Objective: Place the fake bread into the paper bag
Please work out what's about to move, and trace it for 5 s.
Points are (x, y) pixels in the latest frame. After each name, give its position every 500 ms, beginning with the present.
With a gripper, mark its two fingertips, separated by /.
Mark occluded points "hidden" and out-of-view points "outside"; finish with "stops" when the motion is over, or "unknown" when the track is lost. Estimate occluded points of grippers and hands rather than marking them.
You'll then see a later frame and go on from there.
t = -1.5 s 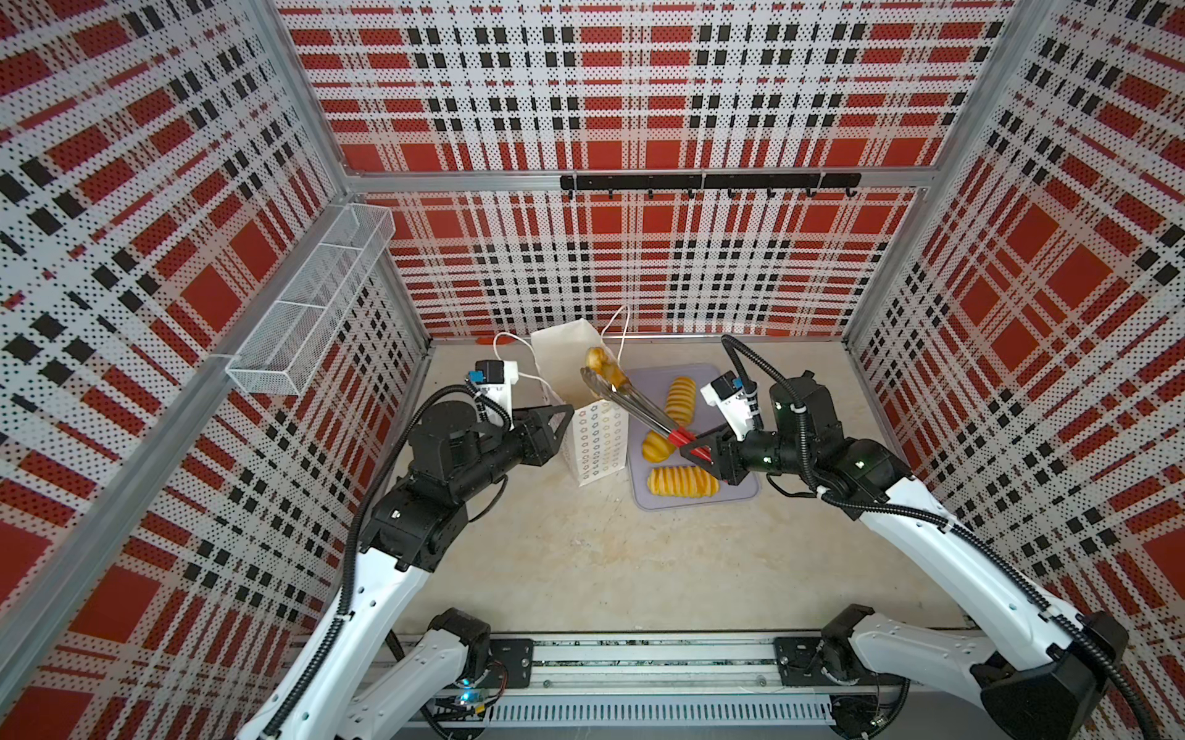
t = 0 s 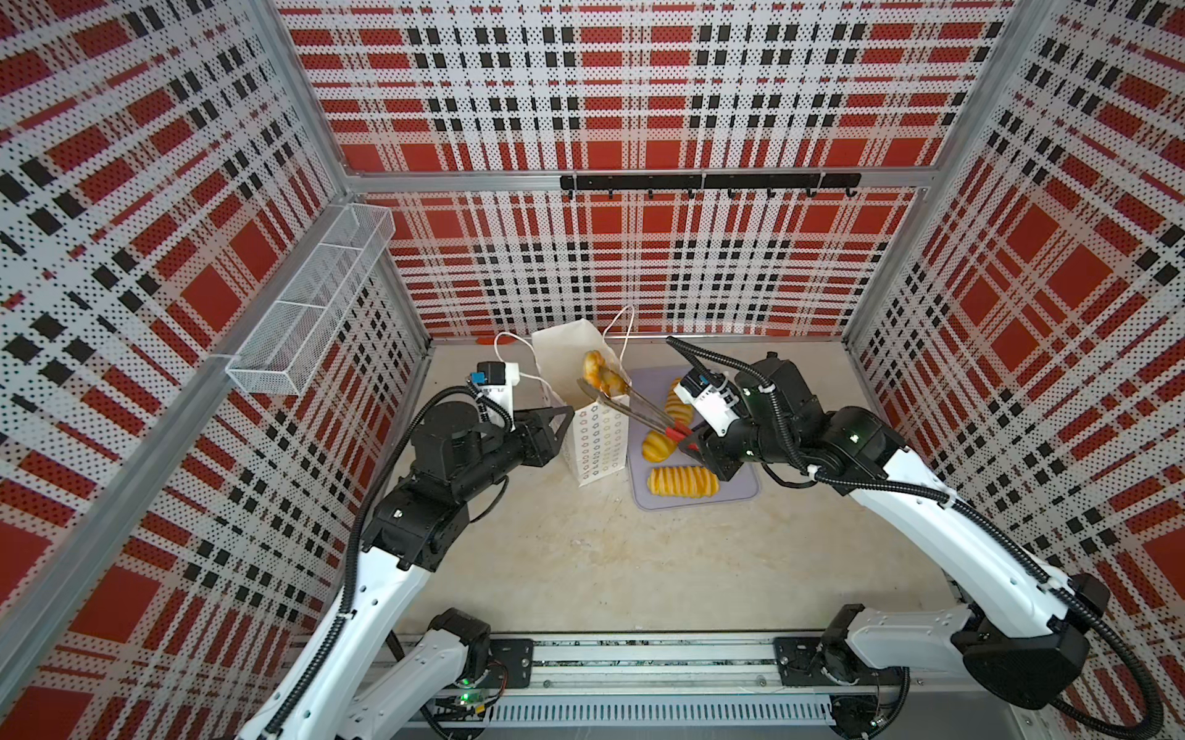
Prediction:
metal tongs with red handles: (654, 416) (651, 412) (652, 404) (672, 387) (708, 400) (740, 433) (741, 434) (736, 433) (732, 433) (725, 433) (719, 433)
robot's left gripper: (553, 411)/(572, 410) (558, 405)/(577, 405) (558, 404)/(577, 403) (555, 403)/(575, 403) (592, 421)/(612, 427) (603, 426)/(623, 433) stops
robot's right gripper: (680, 447)/(689, 437) (682, 445)/(692, 434) (686, 442)/(696, 431) (700, 429)/(710, 419) (743, 429)/(757, 422) (755, 472)/(770, 468) (749, 464)/(763, 463) (740, 454)/(753, 455) (737, 453)/(749, 455) stops

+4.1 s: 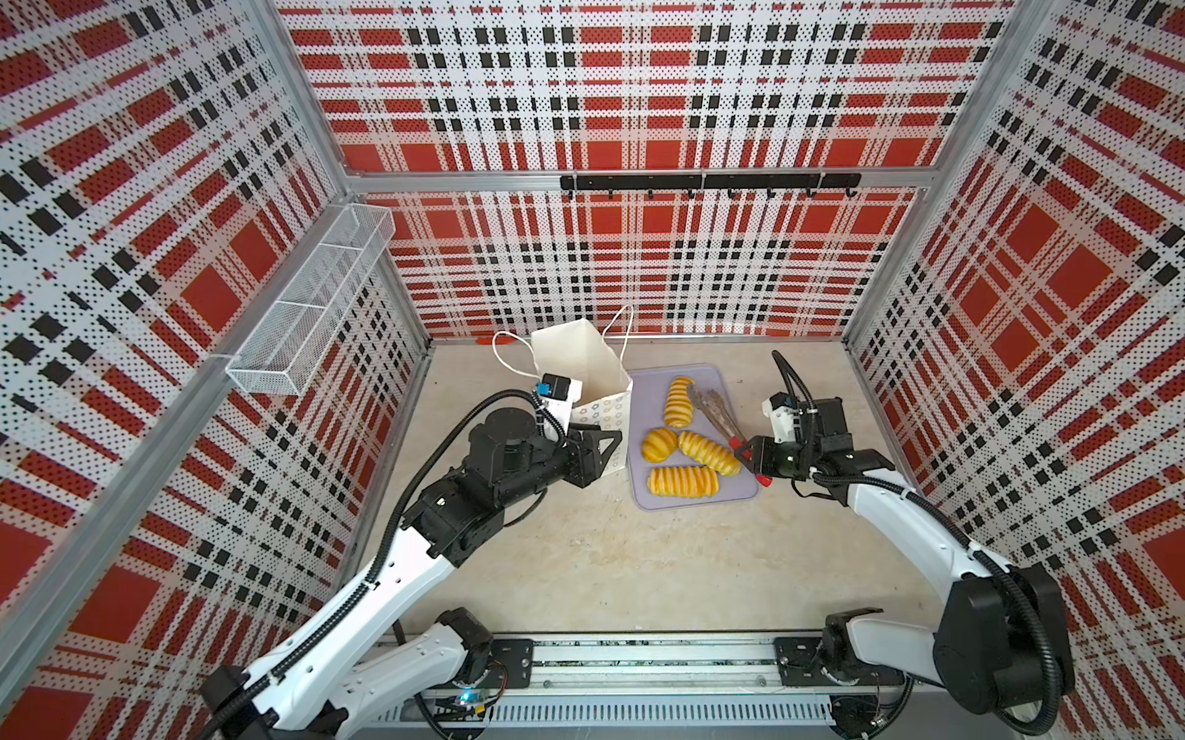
metal tongs with red handles: (731, 433) (724, 433) (718, 433) (713, 431) (713, 429) (723, 409) (737, 390) (742, 377) (730, 368) (703, 375) (672, 386)
long ridged bread loaf: (679, 401) (679, 401) (679, 401) (678, 400) (674, 398) (679, 367) (687, 335) (686, 311) (667, 297) (638, 312) (607, 335)
robot's left gripper: (600, 429)/(621, 436) (601, 430)/(622, 436) (600, 429)/(621, 436) (599, 428)/(620, 436) (597, 428)/(619, 436) (598, 429)/(619, 436) (599, 429)/(621, 436) (594, 419)/(615, 425) (570, 406)/(591, 409) (553, 404)/(574, 405) (544, 404)/(565, 404)
robot's right gripper: (736, 453)/(747, 454) (731, 453)/(742, 455) (728, 453)/(739, 455) (721, 453)/(730, 456) (720, 451)/(727, 454) (729, 432)/(736, 434) (748, 423)/(755, 423) (757, 420)/(763, 418) (750, 411)/(754, 409) (709, 412)/(713, 407) (689, 425)/(695, 420)

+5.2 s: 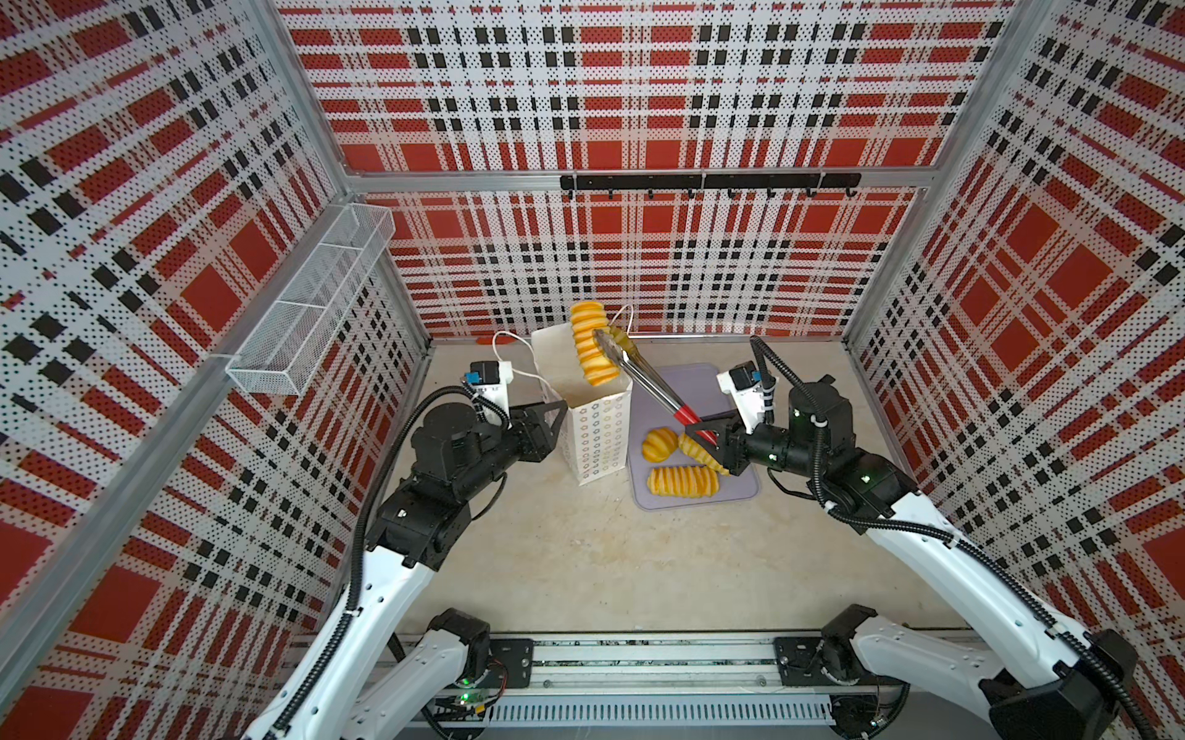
metal tongs with red handles: (659, 390) (649, 396) (644, 400) (644, 403) (645, 403) (650, 402) (683, 403) (721, 437) (735, 466) (744, 485) (741, 475)
long ridged bread loaf: (594, 344) (584, 351) (581, 358) (585, 365) (583, 381) (580, 407) stops
robot's left gripper: (544, 405)/(565, 405) (544, 407)/(565, 406) (544, 407)/(565, 406) (544, 407)/(565, 406) (545, 407)/(566, 406) (545, 407)/(565, 406) (543, 417)/(564, 416) (544, 449)/(564, 450) (558, 466)/(576, 471) (577, 477)/(595, 486) (595, 486)/(611, 499)
robot's right gripper: (686, 430)/(692, 425) (677, 429)/(683, 424) (669, 434)/(676, 428) (670, 438)/(680, 431) (671, 440)/(682, 432) (673, 439)/(684, 430) (707, 446)/(719, 438) (740, 474)/(753, 469) (750, 502)/(764, 500) (754, 514)/(769, 512) (755, 505)/(769, 500)

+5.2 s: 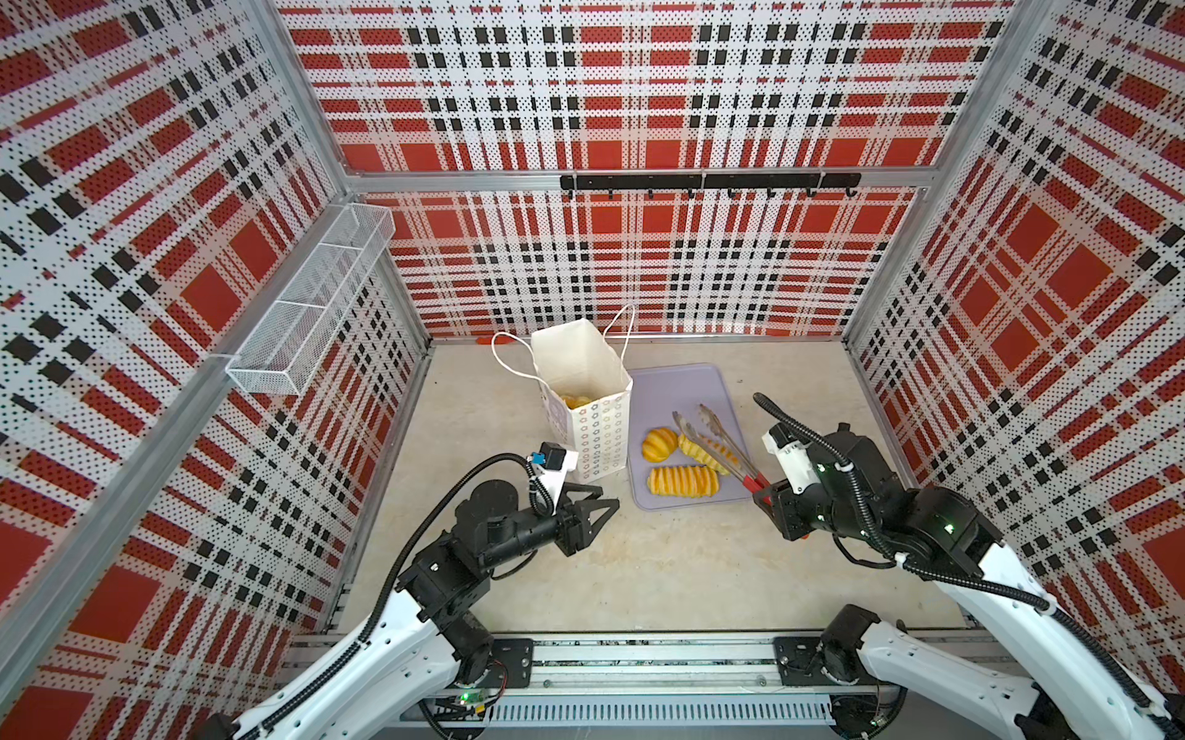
metal tongs with red handles: (737, 466) (743, 444) (740, 457) (738, 465) (737, 466) (737, 467) (735, 468) (733, 468) (732, 468) (738, 465) (747, 438)
long twisted bread loaf: (709, 451) (709, 451) (709, 451) (709, 451) (709, 451) (709, 451) (709, 451) (709, 451) (709, 451) (709, 446) (710, 407)
robot's right gripper: (755, 497)/(769, 491) (764, 474)/(778, 464) (765, 487)/(777, 476) (754, 486)/(765, 476) (754, 486)/(766, 474) (753, 487)/(765, 475) (751, 489)/(763, 477) (749, 490)/(761, 478) (750, 489)/(760, 479) (754, 485)/(764, 476) (763, 469)/(773, 461)

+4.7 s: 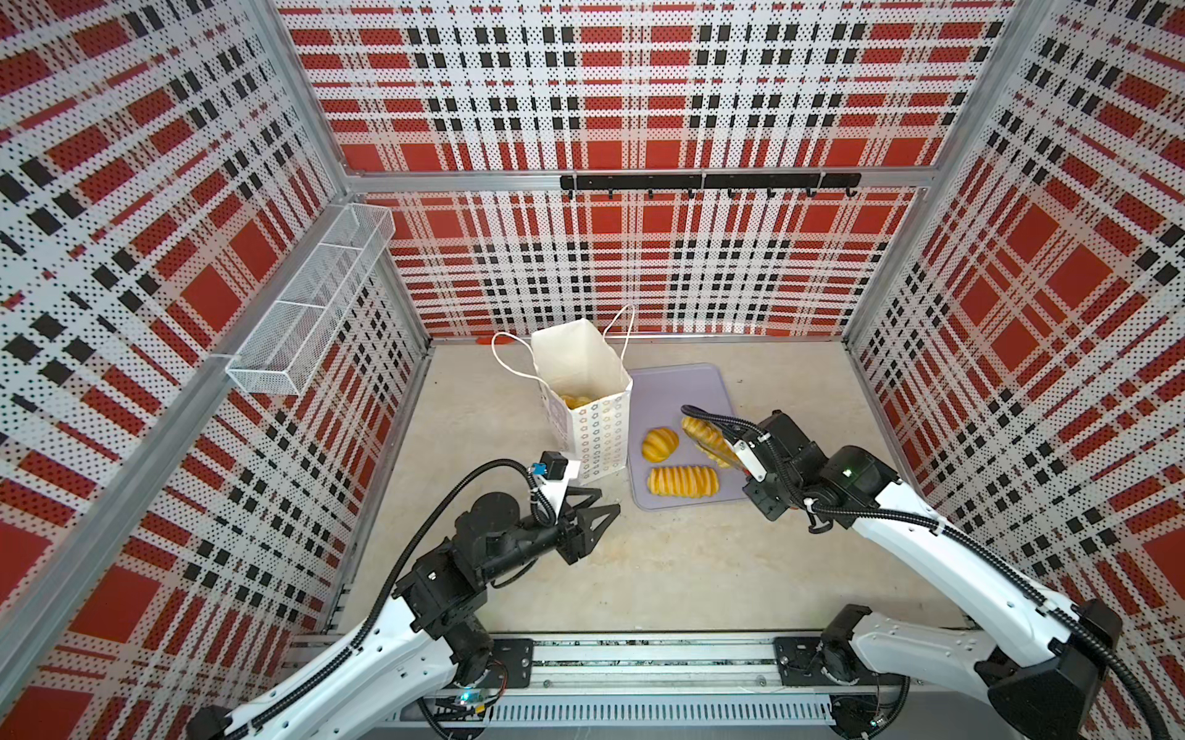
metal tongs with red handles: (743, 462) (750, 422) (749, 398) (704, 393) (680, 390) (655, 387) (648, 390) (643, 397) stops
long twisted bread loaf: (709, 440) (711, 385) (695, 351) (639, 348) (615, 351) (591, 353) (591, 360) (589, 370) (586, 378) stops
robot's left gripper: (600, 492)/(618, 508) (566, 466)/(587, 478) (533, 449)/(556, 455) (519, 442)/(541, 446) (522, 441)/(544, 446) (522, 441)/(544, 446) (522, 442)/(544, 446) (520, 442)/(545, 446) stops
robot's right gripper: (758, 483)/(767, 474) (770, 452)/(781, 445) (779, 436)/(791, 429) (723, 431)/(731, 423) (696, 419)/(703, 412) (683, 421)/(690, 413) (673, 418)/(681, 412) (665, 424)/(673, 418) (662, 430)/(670, 424) stops

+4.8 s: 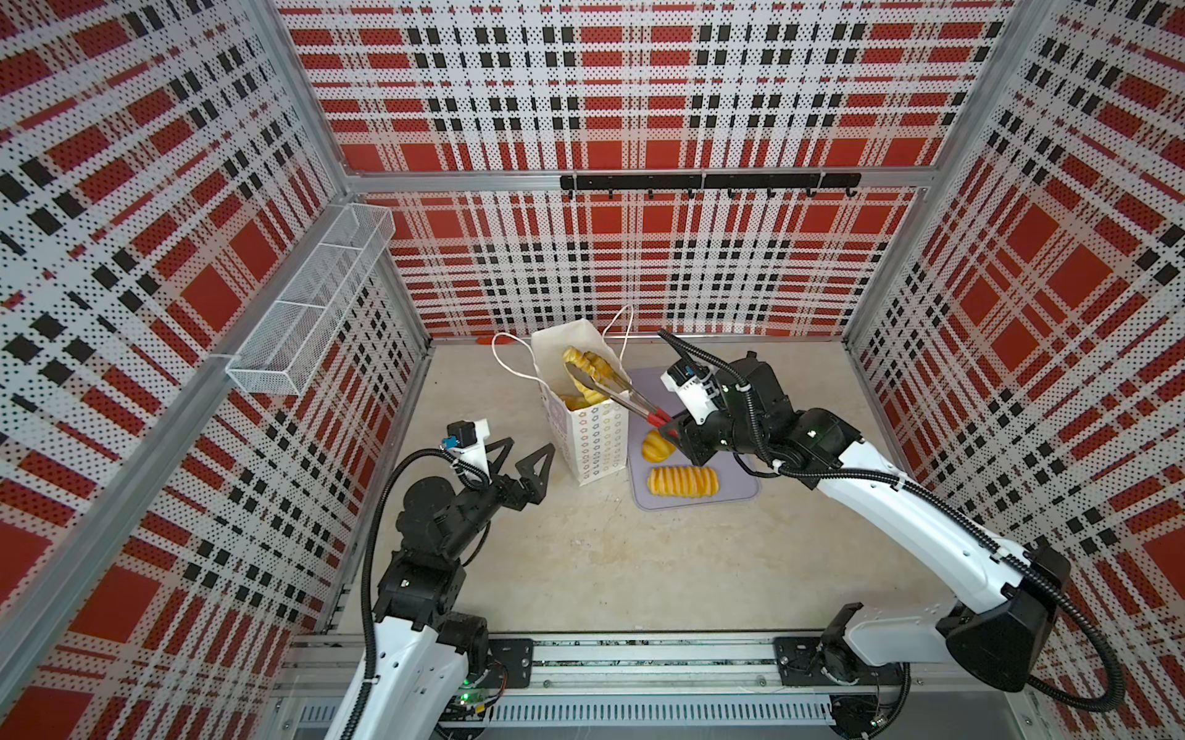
metal tongs with red handles: (639, 405) (637, 404) (638, 403) (655, 393) (690, 404) (724, 454) (719, 486) (711, 484) (705, 486) stops
robot's left gripper: (511, 440)/(551, 447) (511, 440)/(551, 447) (510, 440)/(550, 446) (511, 440)/(551, 447) (547, 452)/(582, 469) (584, 478)/(620, 499) stops
robot's right gripper: (659, 432)/(669, 424) (659, 433)/(669, 424) (659, 433)/(669, 424) (665, 420)/(675, 410) (713, 442)/(724, 434) (741, 496)/(754, 495) (728, 512)/(740, 512) (721, 506)/(732, 507) (716, 508)/(728, 509) (713, 506)/(726, 507) (709, 501)/(722, 502)

